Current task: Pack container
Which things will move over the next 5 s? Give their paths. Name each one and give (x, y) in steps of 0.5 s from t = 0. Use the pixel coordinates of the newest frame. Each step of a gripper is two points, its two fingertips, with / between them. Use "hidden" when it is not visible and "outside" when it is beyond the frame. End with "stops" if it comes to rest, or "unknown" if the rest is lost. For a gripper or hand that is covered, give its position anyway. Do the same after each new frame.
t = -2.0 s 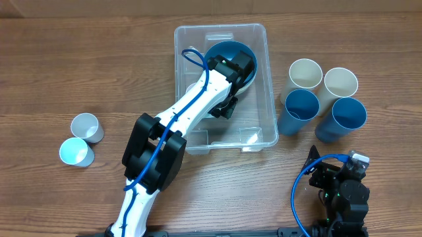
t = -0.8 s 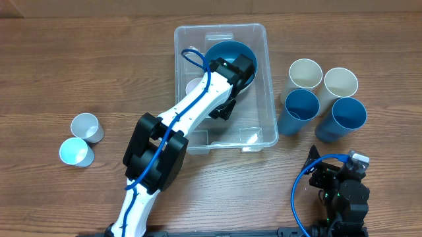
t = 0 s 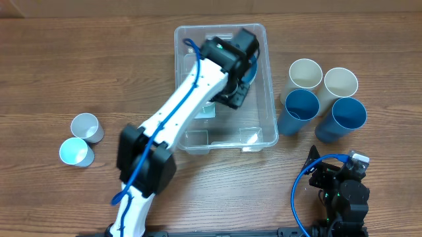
small light blue cup: (77, 152) hidden hidden (77, 152) (77, 153) (78, 158) (110, 146) (164, 121) (217, 95) (243, 97) (247, 107)
robot's left gripper: (222, 100)/(234, 104) (125, 74)/(143, 72) (56, 94)/(69, 86) (46, 154)/(58, 140) (67, 174)/(76, 158) (70, 170)/(70, 170) (72, 165)/(72, 165) (123, 90)/(123, 90) (212, 70)/(212, 70) (236, 97)/(236, 97) (234, 95)/(238, 97)

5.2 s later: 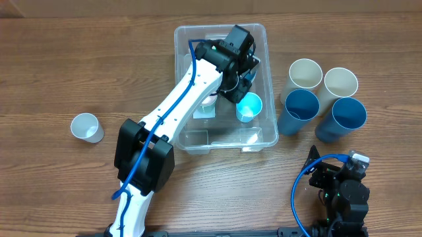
small grey cup: (87, 128) (87, 128) (87, 128) (88, 128) (89, 128) (92, 130) (95, 99) (147, 93) (211, 96) (249, 101) (249, 106)
robot's left gripper: (232, 91)/(239, 96) (179, 73)/(190, 76) (102, 106)/(114, 103) (72, 130)/(87, 120) (71, 140)/(84, 129) (80, 139)/(81, 139) (78, 115)/(78, 115) (193, 65)/(193, 65) (238, 89)/(238, 89) (234, 91)/(234, 92) (225, 72)/(243, 81)

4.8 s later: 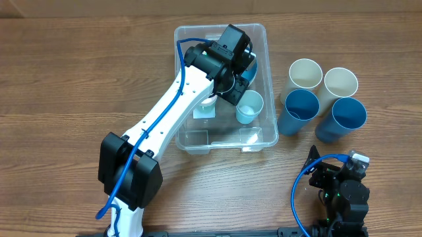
tall cream cup: (336, 90) (336, 90) (336, 90) (336, 90) (336, 90) (336, 90) (336, 90) (336, 90) (336, 90) (337, 89) (344, 72)
robot's left gripper: (225, 87)/(240, 95) (171, 50)/(210, 59) (69, 48)/(109, 37) (61, 52)/(101, 40) stops
robot's right gripper: (313, 148)/(344, 158) (313, 148)/(344, 158) (313, 148)/(344, 158) (299, 147)/(327, 154) (308, 136)/(334, 144) (320, 98)/(353, 112) (348, 66)/(383, 84) (356, 74)/(386, 92) (345, 85)/(362, 96) (350, 84)/(357, 88) (356, 86)/(356, 86)

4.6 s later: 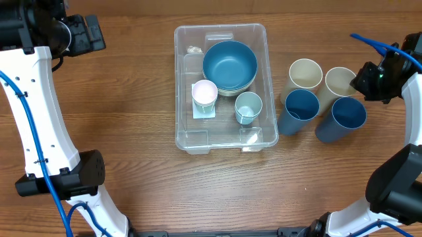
tall cream cup: (337, 89) (346, 68) (355, 47) (349, 38) (282, 78) (216, 118) (206, 117) stops
robot's right gripper: (352, 84)/(356, 87) (356, 86)/(357, 86) (369, 74)/(369, 74) (374, 36)/(374, 36) (275, 81)/(275, 81) (231, 103)/(231, 103) (219, 101)/(219, 101) (212, 106)/(221, 99) (218, 85)/(236, 74) (324, 48)/(346, 55) (307, 71)/(323, 76)

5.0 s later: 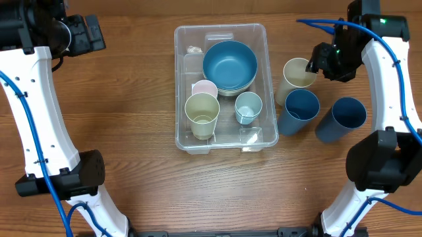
tall cream cup: (296, 80) (301, 67) (305, 54) (247, 83) (223, 95) (212, 100) (206, 108) stops
tall dark blue cup: (341, 120) (341, 120) (341, 120) (341, 120) (341, 120) (341, 120) (341, 120) (341, 120) (341, 120) (341, 120) (340, 99)
robot's right gripper: (307, 71)/(323, 76) (311, 76)/(312, 76) (327, 64)/(327, 64) (275, 75)/(275, 75) (244, 85)/(244, 85) (225, 91)/(228, 89) (228, 84)/(247, 73) (335, 57)/(368, 69) (356, 102)/(376, 118) (354, 114)/(365, 125) (360, 117)/(360, 117)

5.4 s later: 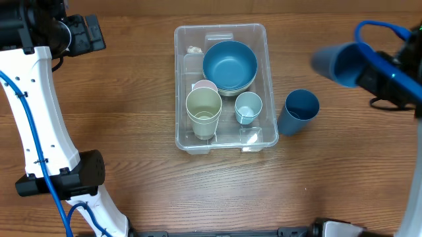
tall dark blue cup: (341, 64) (272, 99) (266, 109) (259, 118) (253, 120) (246, 118) (238, 119) (234, 122) stops
robot's right gripper: (364, 76)/(364, 76) (299, 102)/(299, 102) (290, 111)/(290, 111) (283, 119)/(283, 119) (276, 119)/(276, 119) (264, 116)/(264, 116) (258, 112)/(259, 111) (254, 110)/(266, 109) (317, 79)/(340, 86) (312, 103)/(326, 109) (315, 112)/(315, 112)

